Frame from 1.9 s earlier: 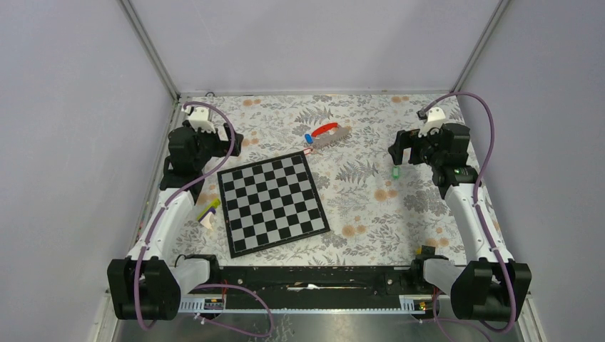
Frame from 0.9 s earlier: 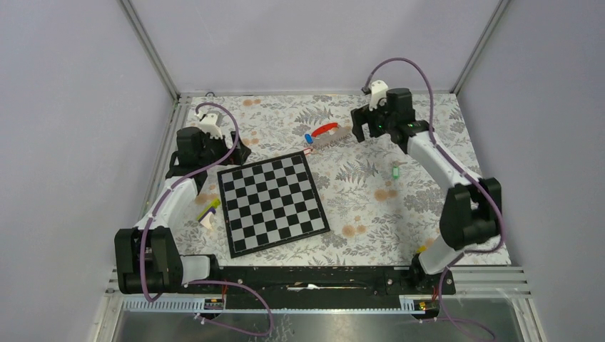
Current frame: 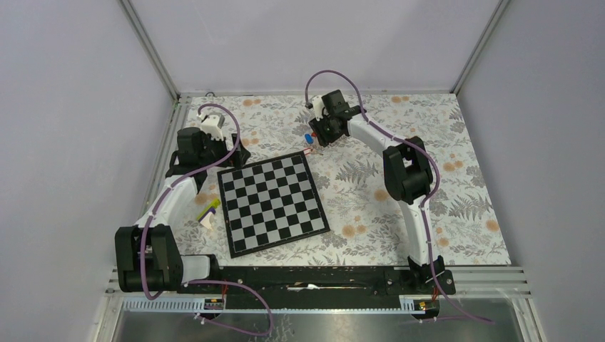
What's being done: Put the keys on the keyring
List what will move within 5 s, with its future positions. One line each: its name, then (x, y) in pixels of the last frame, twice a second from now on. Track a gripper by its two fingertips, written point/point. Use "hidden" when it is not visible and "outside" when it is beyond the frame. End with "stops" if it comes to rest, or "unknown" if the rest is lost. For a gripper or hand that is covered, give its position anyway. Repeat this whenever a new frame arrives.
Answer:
robot's right gripper: (321, 144)/(329, 139) (333, 138)/(340, 134) (353, 123)/(361, 121) (347, 131)/(355, 129) (336, 145)/(344, 142) (319, 148)/(325, 144) (320, 153)/(326, 149) (319, 147)/(324, 144) (320, 148)/(323, 146) (322, 149)/(323, 148) (327, 139)/(327, 139)

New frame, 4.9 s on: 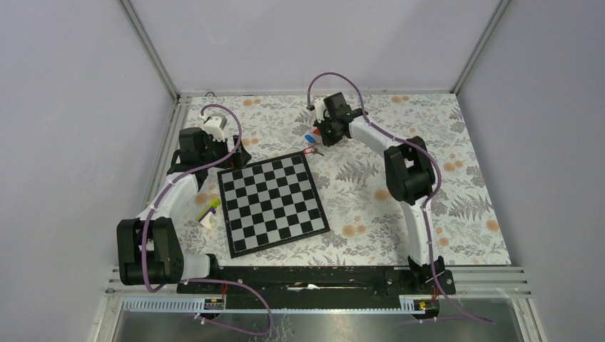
metal keyring holder with red handle and tags: (322, 137) (327, 149) (327, 161) (326, 177) (325, 182) (325, 184) (324, 185) (327, 187) (328, 186) (328, 187) (321, 197)
robot's left gripper: (228, 153)/(250, 156) (258, 129)/(275, 139) (306, 129)/(311, 141) (323, 147)/(324, 157) (323, 158)/(324, 166) (325, 165)/(325, 169) (326, 169)/(326, 169) (325, 170)/(325, 170) (327, 169)/(327, 169) (327, 165)/(327, 165) (318, 186)/(318, 186)
robot's right gripper: (325, 144)/(325, 144) (331, 134)/(331, 134) (328, 144)/(328, 144) (327, 165)/(327, 165) (326, 169)/(326, 169) (325, 169)/(325, 169) (326, 171)/(326, 169) (335, 164)/(337, 156) (332, 166)/(334, 157) (332, 169)/(333, 164) (335, 169)/(335, 163)

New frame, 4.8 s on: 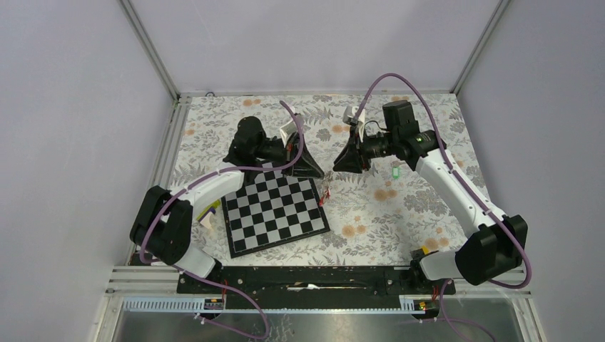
metal keyring holder with red handle and tags: (326, 191) (312, 207) (311, 209) (312, 205) (314, 196) (317, 187) (315, 188) (315, 188) (317, 189) (327, 194) (337, 198)
robot's left gripper: (324, 175)/(324, 176) (313, 190)/(313, 190) (310, 193)/(310, 193) (306, 184)/(306, 184) (310, 161)/(310, 161) (311, 170)/(311, 170) (312, 172)/(312, 172) (312, 171)/(312, 171) (312, 171)/(312, 171) (304, 156)/(305, 166) (305, 150)/(307, 160)
robot's right gripper: (333, 169)/(334, 164) (336, 171)/(336, 165) (335, 173)/(336, 166) (334, 172)/(334, 166) (322, 165)/(323, 158) (316, 166)/(318, 158) (313, 168)/(313, 164) (313, 168)/(313, 167) (313, 171)/(313, 170) (325, 165)/(325, 165) (338, 181)/(338, 181)

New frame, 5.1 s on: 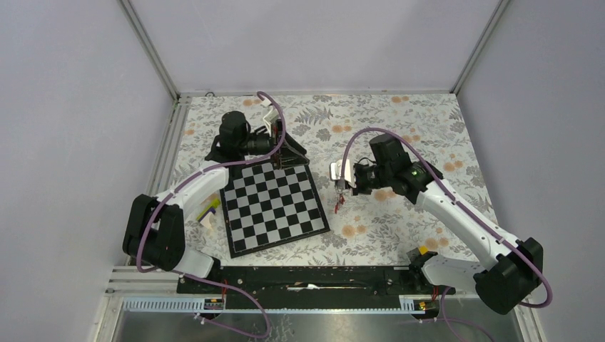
metal keyring holder with red handle and tags: (339, 199) (346, 192) (353, 184) (359, 182) (366, 183) (372, 183) (386, 185) (392, 187) (384, 191) stops
robot's left gripper: (308, 152)/(310, 161) (312, 159)/(317, 168) (312, 158)/(319, 168) (328, 163)/(331, 173) (338, 168)/(339, 176) (351, 145)/(354, 155) (358, 145)/(365, 150) (374, 153)/(380, 155) (371, 169)/(370, 170) (373, 157)/(371, 158) (373, 148)/(371, 150)
robot's right gripper: (339, 186)/(339, 186) (342, 190)/(342, 190) (351, 170)/(351, 170) (359, 171)/(359, 171) (363, 177)/(363, 177) (381, 169)/(381, 169) (404, 169)/(404, 169) (398, 179)/(398, 179) (385, 184)/(385, 184) (386, 176)/(386, 176) (388, 175)/(388, 175)

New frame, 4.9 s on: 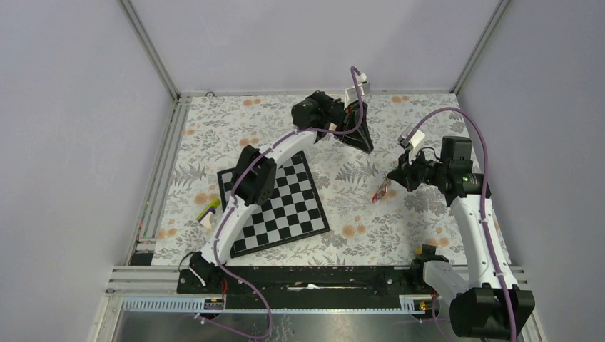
metal keyring holder with red handle and tags: (382, 190) (383, 189) (383, 189) (394, 190) (398, 192) (400, 193) (401, 195) (401, 196) (401, 196) (400, 197) (391, 193)
key with green tag: hidden (395, 173) (395, 173) (395, 173) (395, 173) (395, 173) (396, 172) (396, 172) (396, 171) (389, 173) (369, 177)
robot's left gripper: (374, 148)/(371, 150) (374, 132)/(371, 134) (378, 80)/(383, 90) (370, 131)/(381, 140) (378, 158)/(388, 160) (385, 164)/(393, 163) (391, 168)/(397, 166) (392, 168)/(397, 166) (391, 165)/(392, 164) (388, 166)/(388, 166) (366, 170)/(366, 170)
robot's right gripper: (388, 175)/(388, 175) (389, 174)/(389, 174) (390, 174)/(390, 174) (403, 175)/(403, 175) (411, 181)/(411, 181) (413, 181)/(413, 181) (413, 183)/(413, 183) (413, 183)/(413, 183) (413, 184)/(413, 184) (412, 184)/(412, 184) (407, 180)/(407, 180)

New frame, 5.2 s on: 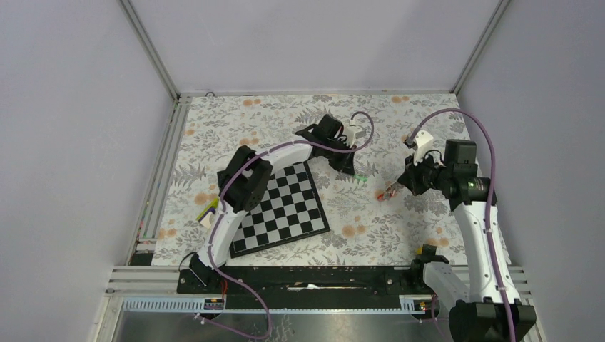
metal keyring holder with red handle and tags: (388, 192) (380, 195) (380, 197) (378, 197) (380, 198) (378, 199) (372, 199) (355, 199) (339, 202) (335, 207) (342, 212)
key with green tag: (361, 178) (350, 188) (348, 190) (349, 191) (349, 190) (346, 188) (338, 183) (337, 180) (332, 187) (333, 195) hidden
robot's left gripper: (354, 174)/(354, 174) (344, 183)/(344, 184) (344, 180)/(345, 186) (344, 183)/(345, 187) (345, 185)/(345, 185) (343, 186)/(343, 186) (344, 175)/(344, 175) (336, 176)/(336, 176) (331, 181)/(331, 181) (331, 190)/(331, 190) (330, 194)/(330, 194)
robot's right gripper: (399, 179)/(399, 179) (386, 182)/(386, 182) (386, 182)/(386, 182) (386, 183)/(386, 183) (386, 185)/(386, 185) (386, 185)/(386, 185) (380, 184)/(380, 184) (351, 185)/(351, 185) (342, 188)/(342, 188) (338, 194)/(338, 194) (338, 200)/(338, 200)

